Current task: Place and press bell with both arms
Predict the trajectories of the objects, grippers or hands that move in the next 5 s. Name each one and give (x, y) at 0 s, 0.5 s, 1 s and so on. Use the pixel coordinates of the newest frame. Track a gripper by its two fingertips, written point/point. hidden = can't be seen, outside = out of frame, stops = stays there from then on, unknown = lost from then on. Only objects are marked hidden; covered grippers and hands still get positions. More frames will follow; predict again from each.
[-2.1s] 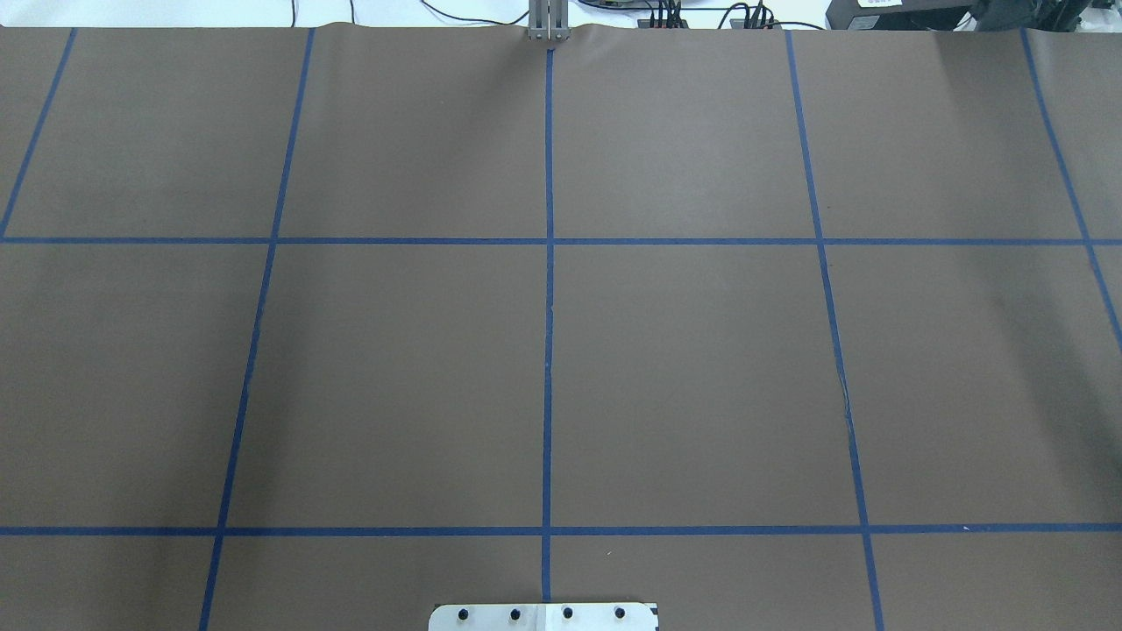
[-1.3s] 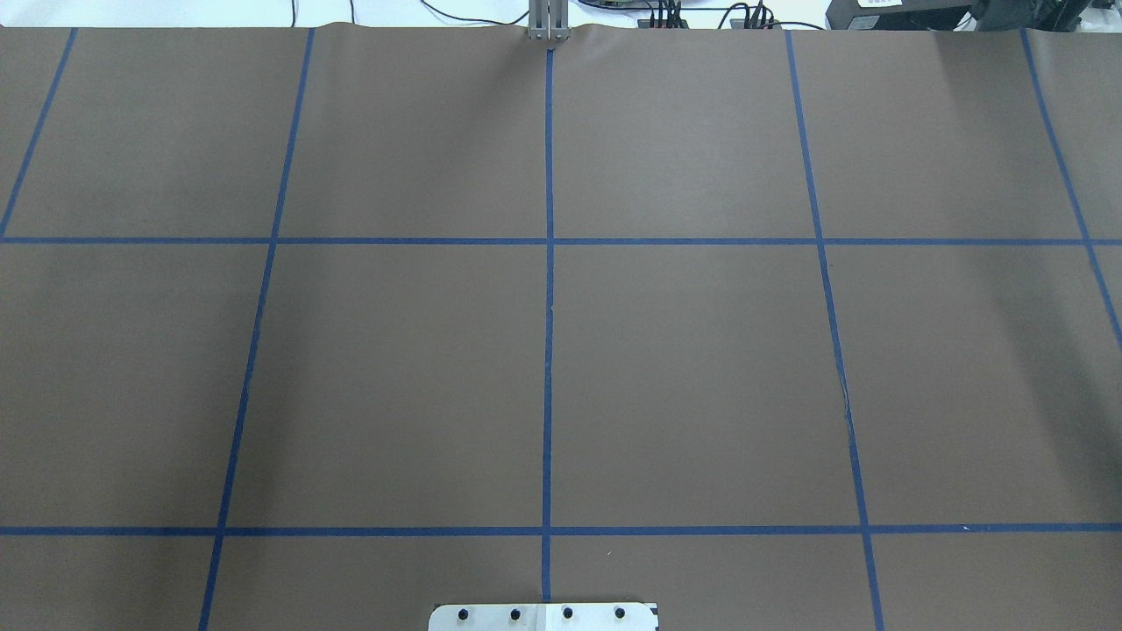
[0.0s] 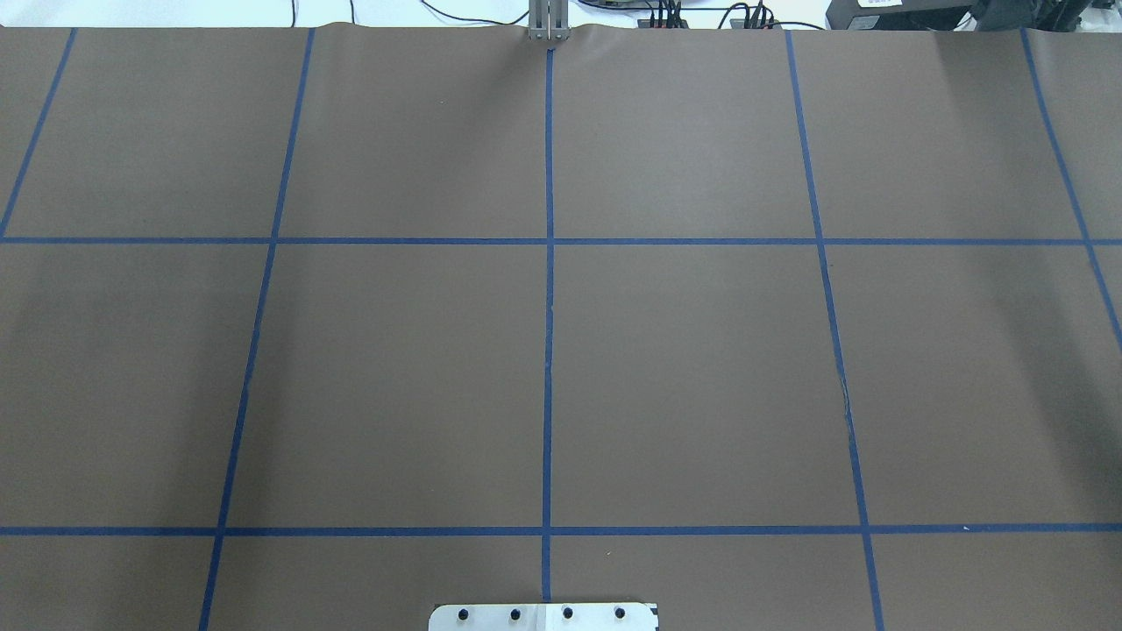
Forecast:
robot's right gripper: outside outside outside outside outside outside outside outside outside stops

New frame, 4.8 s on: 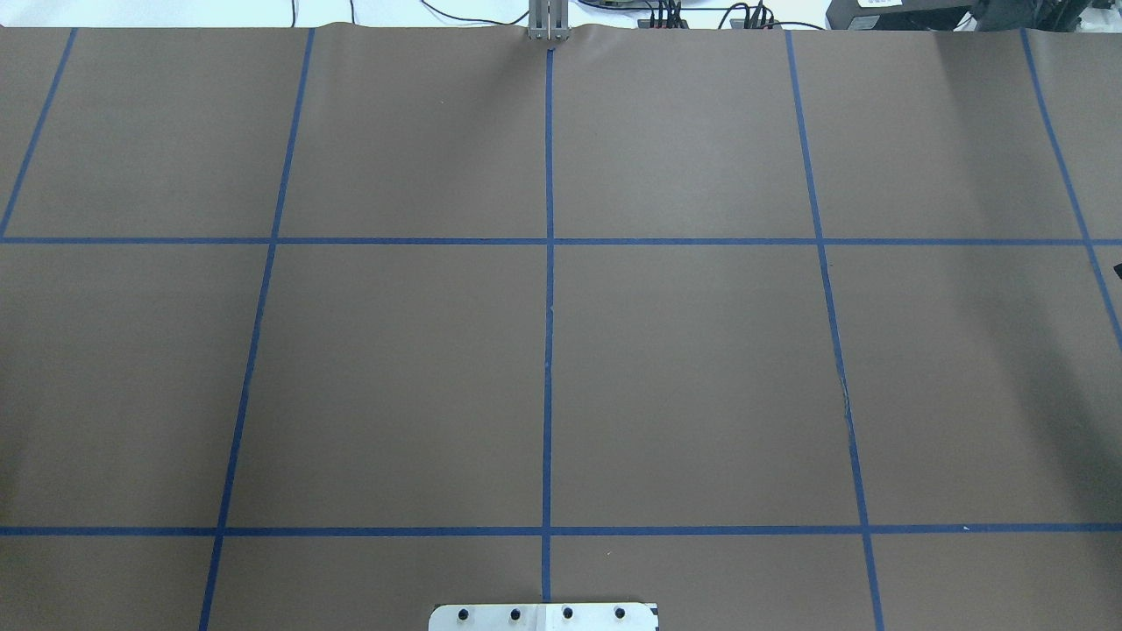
light blue bell: hidden hidden hidden hidden hidden hidden hidden hidden (251, 312) (420, 299) (529, 305)
robot's left gripper: outside outside outside outside outside outside outside outside/(46, 372) (234, 308)/(284, 312) (407, 295)/(455, 293) (508, 308)/(555, 301)

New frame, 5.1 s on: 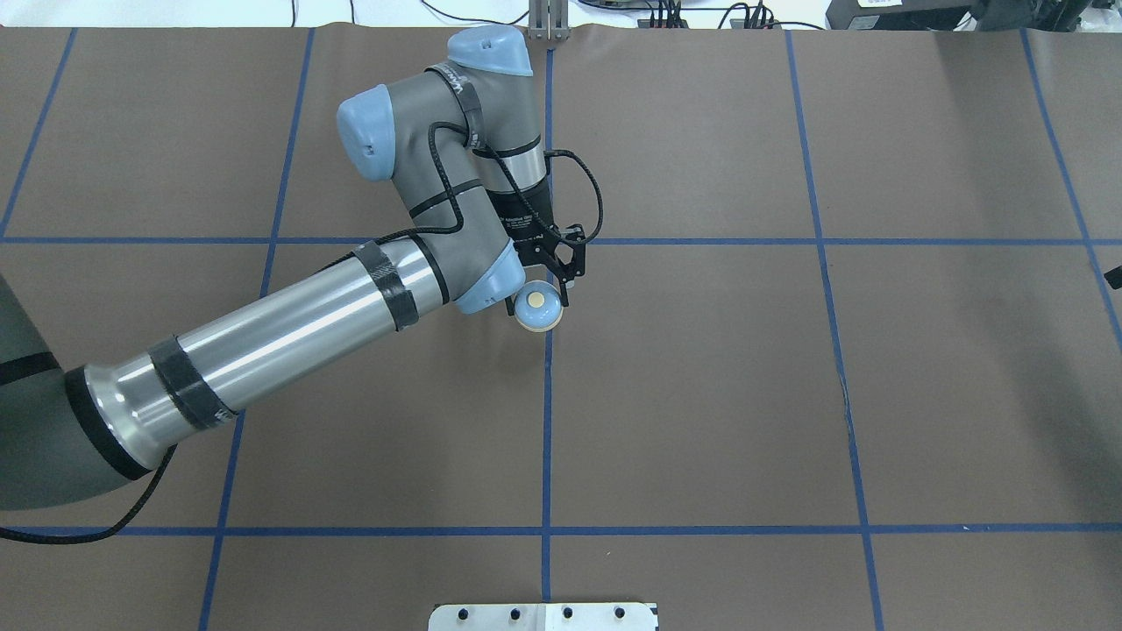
light blue bell: (538, 307) (552, 325) (550, 333) (549, 340) stops
robot's left gripper: (512, 311)/(560, 304) (530, 332)/(578, 324) (527, 338)/(573, 331) (526, 344)/(572, 338) (526, 349)/(572, 344) (519, 345)/(582, 337) (517, 312)/(583, 301) (410, 306)/(479, 291) (248, 304)/(316, 293) (115, 291)/(183, 283) (39, 290)/(105, 287)
robot's right gripper: (1109, 280)/outside (1109, 282)/outside (1109, 282)/outside (1107, 283)/outside (1105, 282)/outside (1101, 277)/outside (1048, 252)/(1100, 238) (907, 236)/(964, 229) (716, 265)/(782, 267) (574, 320)/(626, 327) (561, 345)/(561, 345)

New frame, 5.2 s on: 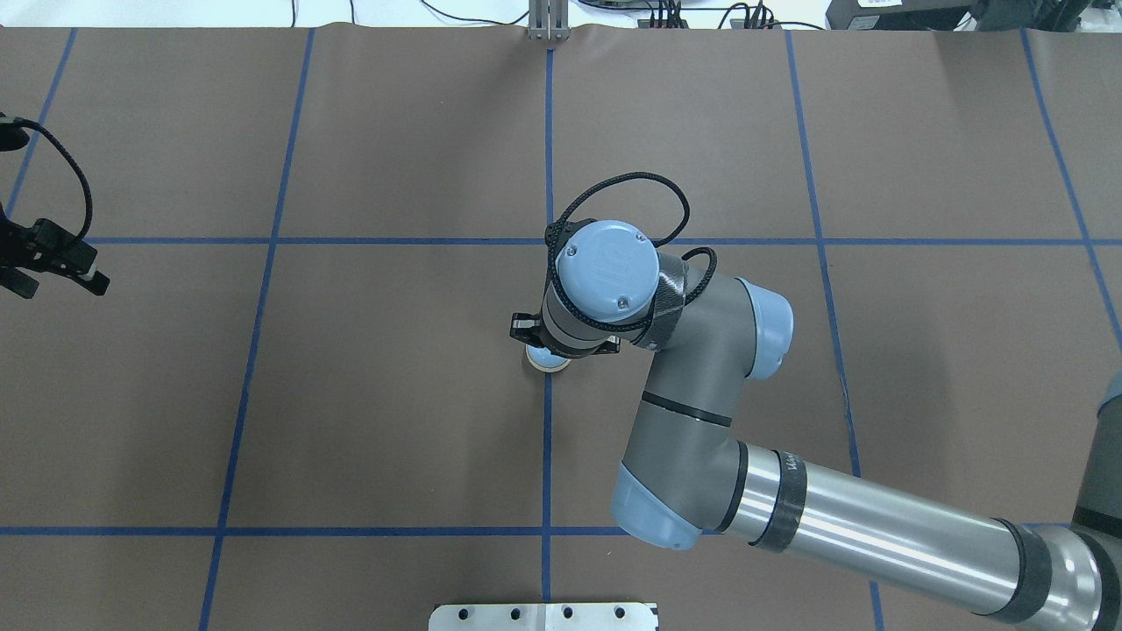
robot's left gripper: (36, 290)/(102, 288) (33, 291)/(100, 289) (33, 292)/(100, 290) (33, 292)/(100, 290) (28, 289)/(93, 290) outside outside outside outside outside outside
robot's right gripper: (557, 345)/(557, 345) (551, 344)/(551, 344) (543, 339)/(543, 339) (542, 330)/(542, 330) (649, 299)/(649, 299) (828, 276)/(866, 280) (1062, 271)/outside outside outside outside outside

